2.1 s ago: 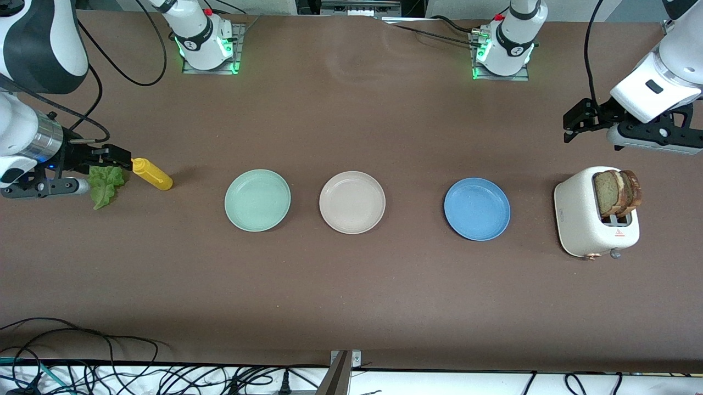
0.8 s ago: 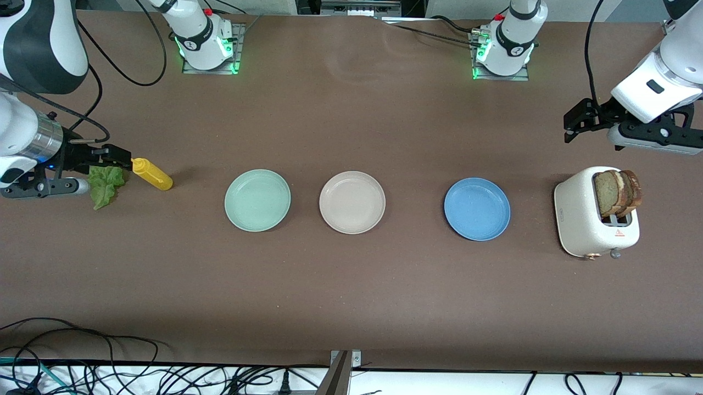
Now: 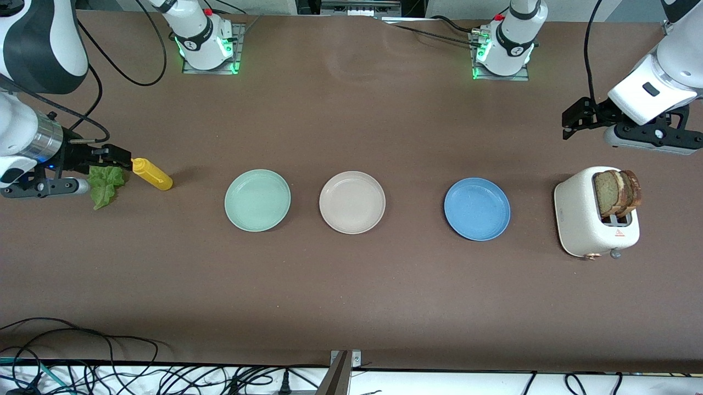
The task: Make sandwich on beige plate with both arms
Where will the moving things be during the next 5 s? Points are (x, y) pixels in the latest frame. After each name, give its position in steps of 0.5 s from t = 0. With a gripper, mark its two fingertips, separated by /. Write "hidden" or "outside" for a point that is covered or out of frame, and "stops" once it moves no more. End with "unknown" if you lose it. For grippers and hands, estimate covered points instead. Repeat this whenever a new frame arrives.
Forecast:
robot's left gripper: (566, 135)/(612, 142) (566, 135)/(612, 142) (566, 135)/(612, 142) (566, 135)/(612, 142) (567, 135)/(612, 142) (567, 135)/(613, 142) (567, 135)/(613, 142) (568, 135)/(613, 142) (594, 147)/(640, 154) (617, 185)/(662, 192) (599, 197)/(638, 203)

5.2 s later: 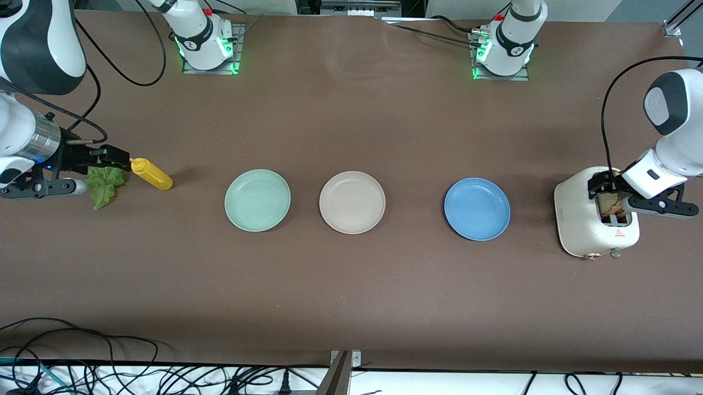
light brown bread slice: (606, 194) (606, 194) (607, 194) (607, 194) (612, 194) (624, 185) (570, 177) (493, 175) (421, 175) (375, 184) (355, 188)
robot's left gripper: (592, 196)/(630, 202) (591, 193)/(629, 198) (587, 189)/(618, 192) (609, 189)/(615, 190) (620, 189)/(625, 189) (638, 177)/(642, 177) (582, 169)/(586, 170) (491, 157)/(494, 157) (423, 177)/(425, 177) (376, 185)/(378, 186) (360, 186)/(362, 187)

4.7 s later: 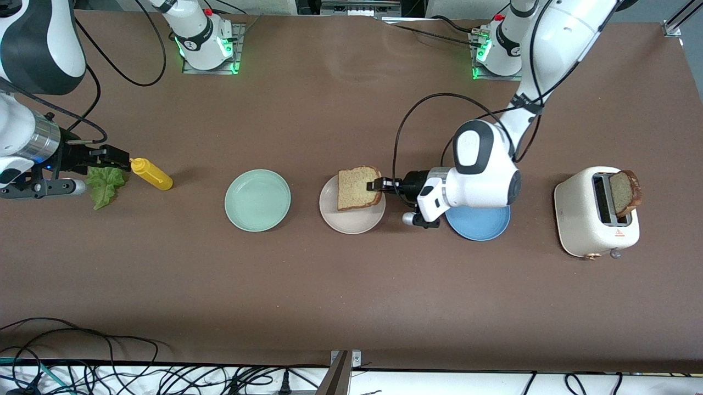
light brown bread slice: (359, 188) (353, 189) (355, 196) (356, 202) stops
robot's left gripper: (368, 186)/(369, 186) (361, 187)/(363, 188) (362, 193)/(370, 197) (380, 204)/(395, 215) (412, 198)/(434, 210) (470, 188)/(501, 202) (544, 173)/(585, 186) (579, 160)/(626, 172) (585, 143)/(634, 154) (576, 126)/(624, 138) (576, 124)/(622, 135)
robot's right gripper: (87, 171)/(127, 168) (87, 171)/(127, 168) (87, 171)/(127, 168) (87, 171)/(127, 168) (87, 171)/(127, 168) (84, 172)/(124, 170) (47, 175)/(88, 173) (29, 181)/(67, 177) (54, 179)/(87, 176) (74, 178)/(104, 175) (83, 184)/(112, 181)

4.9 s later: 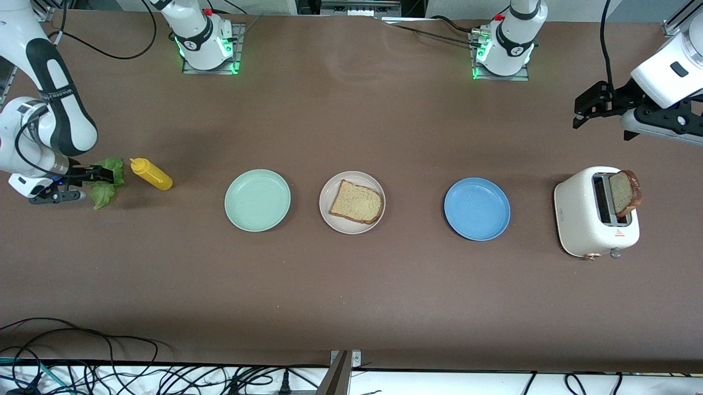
green lettuce leaf: (105, 181) (105, 180) (86, 184) (68, 182) (79, 158) (170, 145) (275, 164) (335, 186) (356, 191) stops
robot's left gripper: (576, 124)/(623, 135) (577, 122)/(624, 132) (581, 122)/(627, 132) (581, 122)/(628, 132) (582, 122)/(628, 132) (582, 122)/(628, 132) (582, 122)/(629, 131) (586, 123)/(633, 132) (589, 123)/(636, 132) (596, 124)/(642, 132) (595, 121)/(640, 129)
robot's right gripper: (81, 183)/(110, 180) (89, 185)/(111, 182) (93, 189)/(96, 188) (61, 193)/(63, 193) (71, 170)/(73, 170) (165, 158)/(166, 158) (273, 185)/(275, 186) (332, 207)/(333, 208) (345, 204)/(346, 205) (346, 199)/(355, 206) (323, 198)/(347, 212)

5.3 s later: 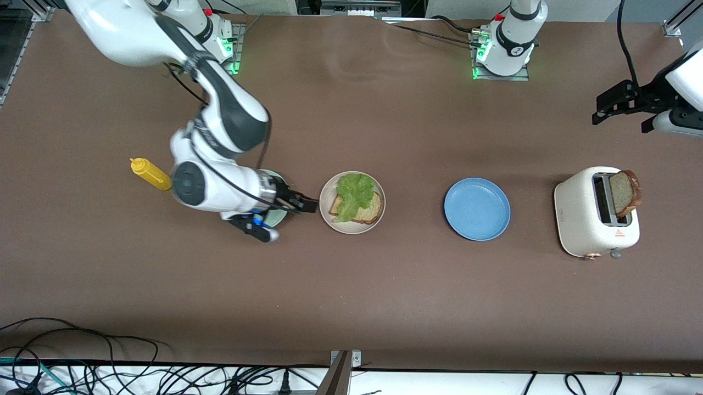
yellow mustard bottle: (153, 173) hidden (153, 173) (153, 173) (153, 173) (153, 173) (152, 174) (160, 178) (183, 184) (206, 190) (229, 196)
robot's right gripper: (289, 190)/(316, 203) (180, 169)/(213, 170) (96, 182)/(124, 165) (88, 195)/(101, 167) (111, 189)/(115, 159) (135, 185)/(136, 157) (151, 190)/(151, 162) (162, 186)/(162, 172) (171, 197)/(171, 188) (184, 200)/(184, 195) (212, 205)/(214, 201)

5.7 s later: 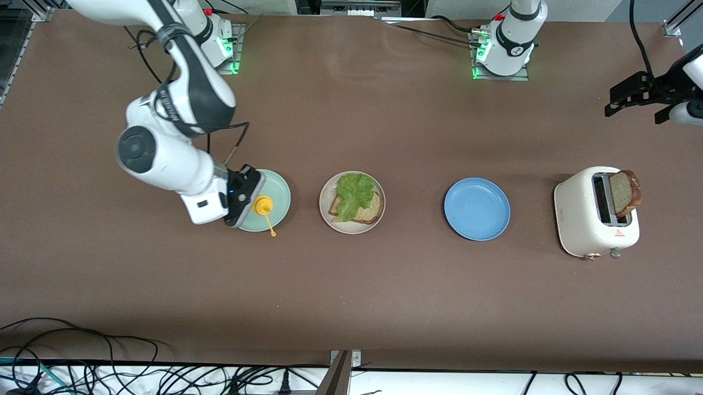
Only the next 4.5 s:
yellow mustard bottle: (259, 204) (284, 197) (315, 185) (311, 194) (303, 202) (261, 201) (206, 199) (170, 187) (165, 181) (166, 176)
robot's left gripper: (607, 112)/(653, 119) (611, 110)/(657, 116) (611, 109)/(658, 115) (612, 108)/(659, 114) (616, 108)/(663, 114) (616, 108)/(663, 114) (620, 108)/(666, 114) (648, 111)/(696, 117) (657, 154)/(702, 159) (631, 173)/(671, 178)
robot's right gripper: (253, 202)/(255, 198) (275, 194)/(278, 190) (308, 189)/(311, 186) (296, 209)/(296, 207) (300, 207)/(300, 205) (274, 204)/(275, 200) (194, 197)/(196, 192) (169, 186)/(170, 181) (171, 179)/(171, 174) (172, 179)/(172, 175)

